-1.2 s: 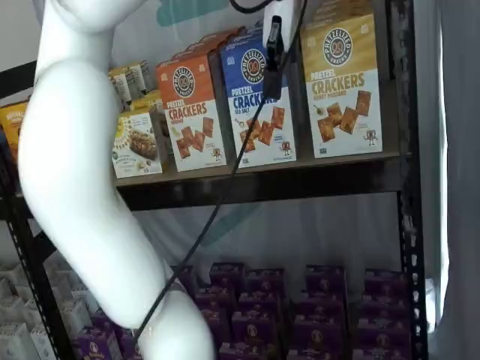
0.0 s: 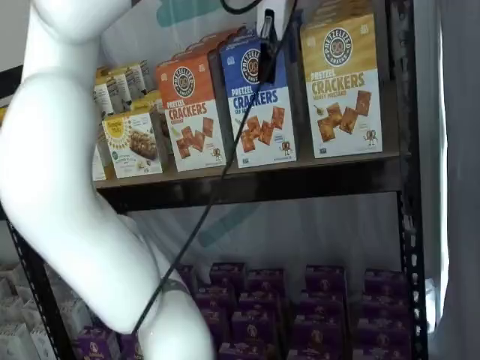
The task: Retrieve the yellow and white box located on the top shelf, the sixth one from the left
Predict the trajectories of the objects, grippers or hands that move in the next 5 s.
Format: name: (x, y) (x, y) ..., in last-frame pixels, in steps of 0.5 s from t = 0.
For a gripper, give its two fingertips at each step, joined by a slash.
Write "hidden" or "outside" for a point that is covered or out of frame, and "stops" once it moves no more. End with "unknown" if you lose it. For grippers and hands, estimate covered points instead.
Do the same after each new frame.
robot gripper: (266, 82)/(283, 58) (275, 62)/(290, 42) (294, 50)/(307, 31) (311, 46)/(322, 27) (311, 46)/(323, 28) (315, 49)/(326, 31) (320, 52)/(330, 34) (321, 55)/(330, 39) (319, 57)/(326, 45) stops

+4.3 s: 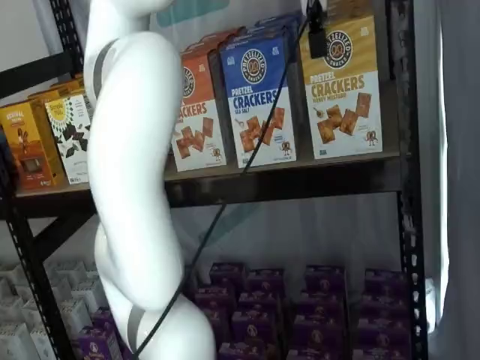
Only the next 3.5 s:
yellow and white cracker box: (342, 88) (342, 89) (341, 89) (341, 90) (338, 90) (335, 90) (315, 107) (300, 122)
robot gripper: (318, 57)/(325, 47) (318, 57)/(325, 47) (319, 56)/(326, 47) (319, 56)/(326, 47) (317, 56)/(324, 46) (313, 55)/(320, 45) (292, 69)/(300, 58) (275, 85)/(285, 73)

